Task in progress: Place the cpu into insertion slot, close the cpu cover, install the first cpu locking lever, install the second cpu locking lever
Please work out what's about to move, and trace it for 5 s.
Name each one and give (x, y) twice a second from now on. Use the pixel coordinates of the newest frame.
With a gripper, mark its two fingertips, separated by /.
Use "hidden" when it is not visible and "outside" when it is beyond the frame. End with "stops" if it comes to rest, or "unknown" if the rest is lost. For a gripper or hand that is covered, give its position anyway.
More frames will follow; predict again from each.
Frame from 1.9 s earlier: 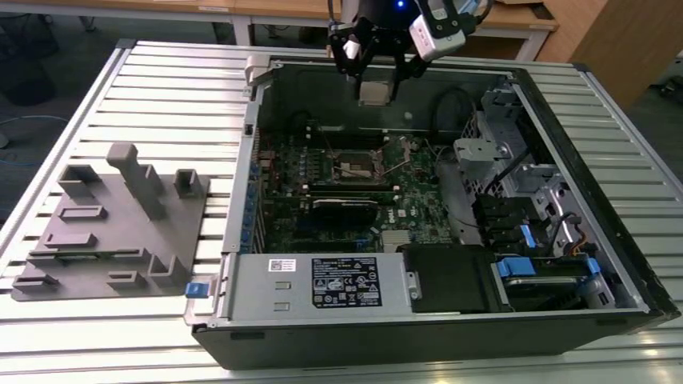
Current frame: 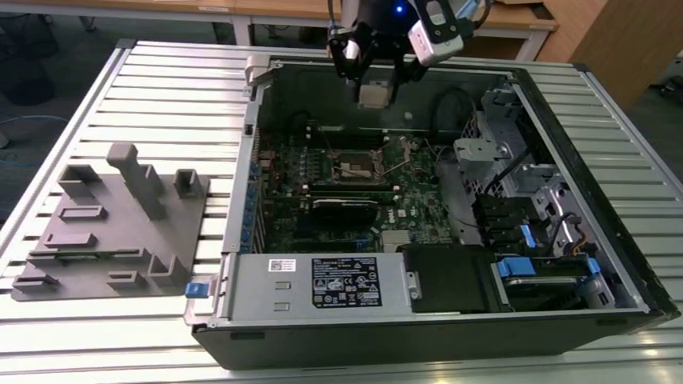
square silver cpu: (374, 96) (373, 99) (372, 103) (372, 107) (370, 111) (368, 114) (366, 117) (365, 120) (364, 123) stops
gripper: (388, 109)/(359, 108) (387, 112)/(358, 111) (387, 115)/(358, 115) (386, 119)/(357, 118) (385, 122)/(357, 122) (385, 124)/(357, 123) (382, 126)/(354, 126) (379, 130)/(352, 130) stops

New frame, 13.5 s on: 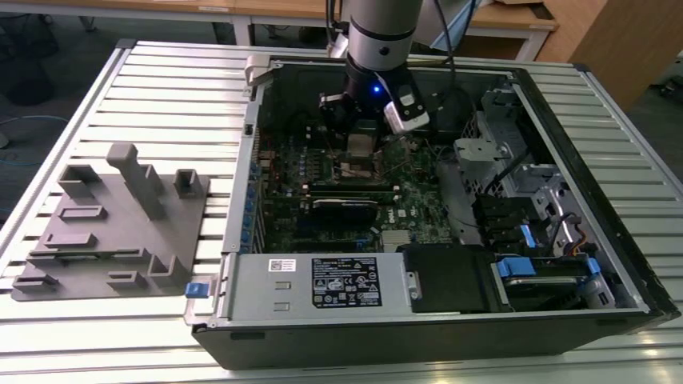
gripper: (374, 154)/(348, 153) (374, 155)/(349, 153) (375, 156)/(350, 153) (376, 158)/(350, 152) (376, 159)/(351, 152) (376, 161)/(353, 152) (377, 162)/(354, 152) stops

